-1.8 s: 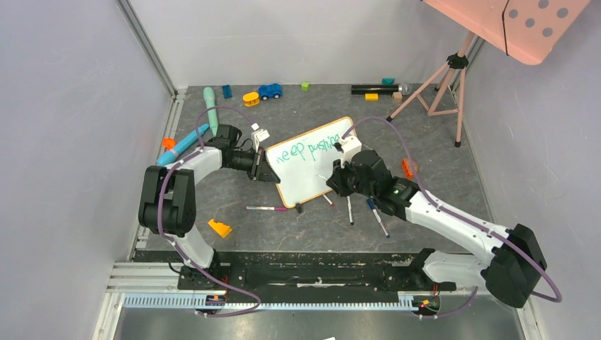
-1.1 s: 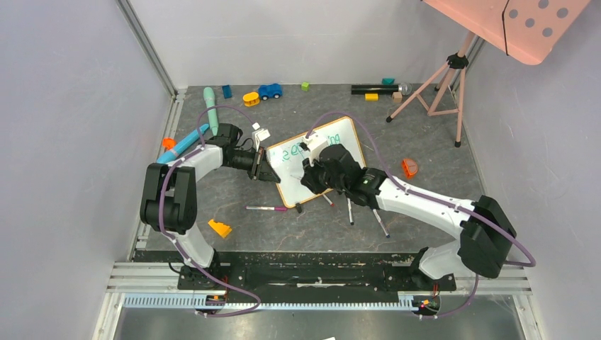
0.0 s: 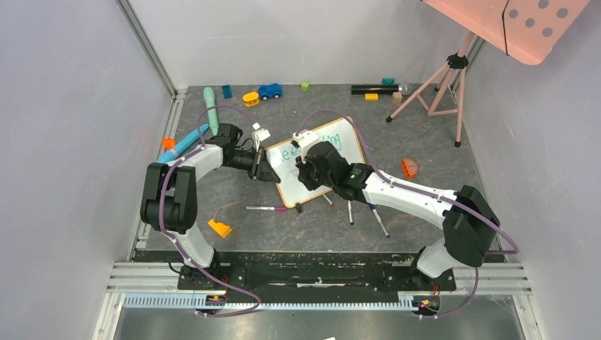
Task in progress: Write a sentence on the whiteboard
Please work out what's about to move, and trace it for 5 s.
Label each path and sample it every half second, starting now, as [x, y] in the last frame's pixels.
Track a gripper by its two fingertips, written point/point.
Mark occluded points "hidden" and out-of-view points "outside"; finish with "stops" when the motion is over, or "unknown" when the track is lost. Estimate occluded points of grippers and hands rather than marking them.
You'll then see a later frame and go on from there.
robot's right gripper: [301, 176]/[302, 175] [301, 177]/[302, 176] [302, 181]/[302, 180] [306, 189]/[307, 189] [303, 184]/[304, 183] [302, 185]/[303, 185] [300, 184]/[300, 183] [301, 180]/[302, 180] [304, 179]/[305, 178] [309, 176]/[310, 176] [310, 180]/[311, 179]

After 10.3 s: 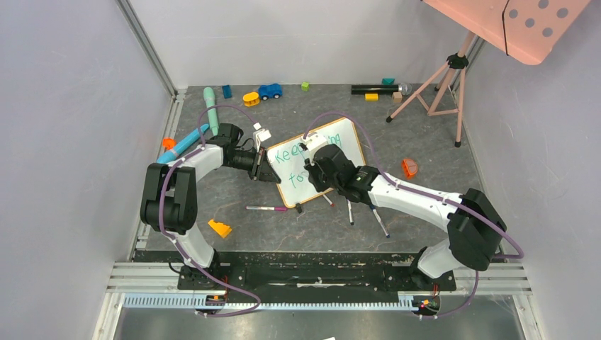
green marker: [313, 177] [313, 176] [314, 174] [314, 173] [315, 176] [316, 178] [316, 176] [317, 173] [318, 171] [326, 170] [329, 172]
robot's right gripper: [312, 177]/[313, 176] [312, 176]/[313, 176] [313, 175]/[314, 174] [314, 174]/[314, 173] [316, 180]/[316, 180] [316, 180]/[316, 180] [316, 178]/[317, 178] [317, 175]/[317, 175] [317, 174]/[318, 173] [324, 168]/[324, 168] [328, 170]/[329, 169]

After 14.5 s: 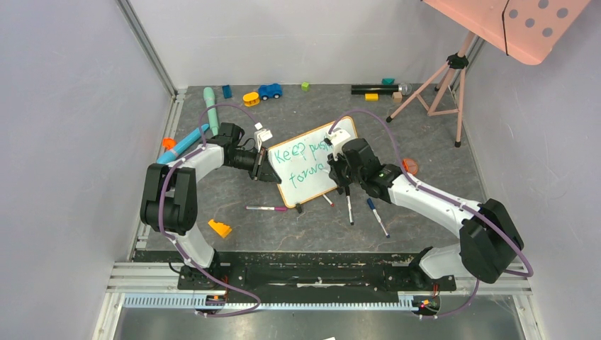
robot's right gripper: [332, 173]/[333, 173] [333, 169]/[333, 169] [333, 170]/[334, 169] [336, 171]/[337, 171] [337, 166]/[338, 165] [339, 167]/[340, 166] [337, 168]/[338, 168] [338, 167]/[339, 167] [338, 164]/[339, 163] [341, 170]/[342, 169] [341, 164]/[342, 164]

